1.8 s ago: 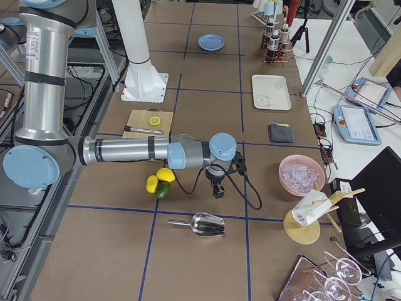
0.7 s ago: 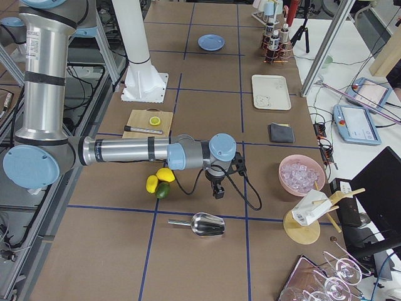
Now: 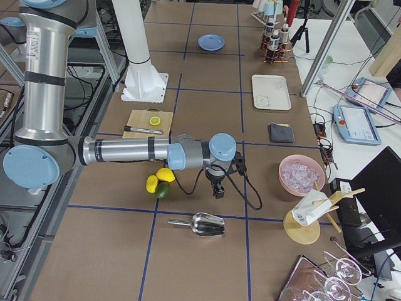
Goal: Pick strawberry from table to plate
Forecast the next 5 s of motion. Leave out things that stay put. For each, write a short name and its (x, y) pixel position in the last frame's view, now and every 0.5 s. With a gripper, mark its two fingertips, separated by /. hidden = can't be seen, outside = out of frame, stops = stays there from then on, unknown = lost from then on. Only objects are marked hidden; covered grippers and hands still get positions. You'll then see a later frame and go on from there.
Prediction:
blue plate: (211, 43) (211, 43) (211, 43) (211, 43) (211, 43) (211, 43) (211, 43) (213, 44) (215, 51) (217, 66) (216, 76)
robot's left gripper: outside/(221, 3) (223, 4)/(219, 7) (220, 19)/(216, 22) (215, 28)/(212, 31) (214, 34)/(211, 37) (215, 35)/(212, 39) (214, 38)/(212, 41) (213, 41)/(212, 42) (217, 43)/(217, 43) (216, 59)/(216, 60) (211, 73)/(211, 73)

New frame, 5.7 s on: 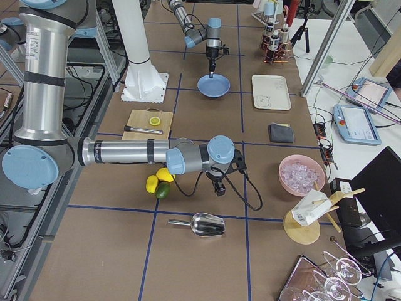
small red strawberry: hidden hidden hidden hidden (211, 170) (211, 170) (211, 170) (211, 170) (211, 170) (211, 164) (211, 157)
robot's right gripper: (210, 171)/(217, 190) (210, 168)/(217, 188) (209, 163)/(215, 182) (206, 156)/(210, 173) (204, 158)/(208, 173) (204, 160)/(208, 174) (206, 163)/(209, 175) (207, 165)/(209, 174) stops

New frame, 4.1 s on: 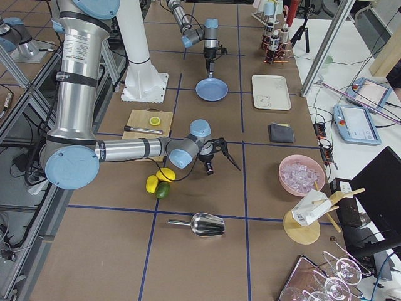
small red strawberry: (211, 170) (211, 162) (211, 155) (212, 147) (211, 124) (210, 101) (210, 82) (210, 85) (210, 88) stops
robot's left gripper: (208, 78)/(209, 80) (208, 78)/(209, 79) (208, 78)/(209, 79) (208, 77)/(209, 79) (210, 70)/(212, 71) (221, 55)/(222, 56) (225, 40)/(225, 44) stops
robot's right gripper: (207, 164)/(210, 174) (208, 165)/(211, 175) (210, 166)/(211, 171) (212, 146)/(213, 151) (210, 106)/(211, 111) (207, 80)/(206, 84) (210, 82)/(209, 86) (211, 86)/(210, 90) (211, 88)/(210, 92) (211, 89)/(210, 93) (211, 84)/(209, 94)

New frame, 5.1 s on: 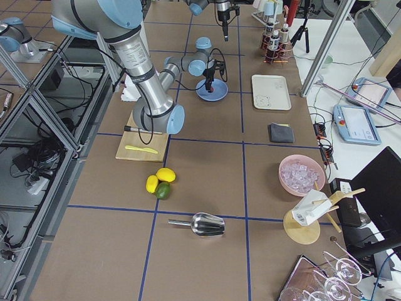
robot's left gripper: (225, 39)/(226, 43) (226, 32)/(225, 38) (230, 14)/(226, 20) (226, 0)/(222, 6) outside/(218, 5) (220, 0)/(217, 5) (219, 0)/(216, 5) outside/(216, 3) outside/(215, 2) outside/(217, 1) outside
robot's right gripper: (212, 82)/(210, 93) (215, 85)/(214, 96) (216, 114)/(219, 127) (212, 142)/(216, 158) (199, 163)/(203, 182) (198, 165)/(199, 185) stops

